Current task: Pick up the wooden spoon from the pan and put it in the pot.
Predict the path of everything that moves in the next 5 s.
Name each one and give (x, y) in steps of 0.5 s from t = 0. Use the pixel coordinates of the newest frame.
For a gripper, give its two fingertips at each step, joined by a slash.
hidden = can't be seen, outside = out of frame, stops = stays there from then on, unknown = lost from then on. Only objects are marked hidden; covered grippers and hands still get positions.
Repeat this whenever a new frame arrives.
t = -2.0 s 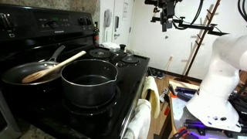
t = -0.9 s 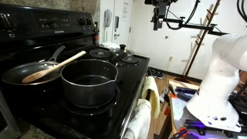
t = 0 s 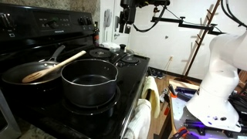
gripper: (121, 33)/(126, 34) (120, 32)/(125, 33) (108, 34)/(116, 34) (99, 38)/(108, 37) (97, 37)/(106, 37) (87, 38)/(98, 40) (83, 47)/(93, 50) (81, 48)/(91, 52) (74, 50)/(84, 55) (73, 52)/(83, 57) (75, 55)/(83, 59)

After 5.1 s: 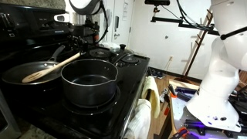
slotted wooden spoon: (52, 69) (49, 68) (47, 62) (46, 49) (46, 44) (47, 39) (50, 38) (53, 38) (65, 37) (75, 31) (83, 30)
gripper: (75, 55)/(82, 58) (76, 55)/(79, 56) (75, 50)/(78, 52) (76, 39)/(79, 40) (77, 35)/(80, 36) (78, 30)/(81, 31) (83, 32)/(87, 33) (87, 32)/(90, 34) (93, 25)/(96, 27) (101, 15)/(105, 16) (101, 16)/(105, 18)

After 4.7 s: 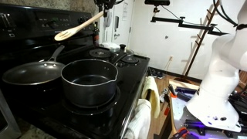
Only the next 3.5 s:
slotted wooden spoon: (79, 28) (86, 31) (92, 34) (97, 46) (101, 60) (99, 68) (99, 71) (98, 73)
gripper: (101, 15)/(105, 17) (102, 18)/(106, 19) (110, 18)/(114, 19) (113, 24)/(119, 25) (114, 35)/(119, 36) (109, 43)/(114, 44) (108, 48)/(113, 49) (107, 51)/(113, 52)

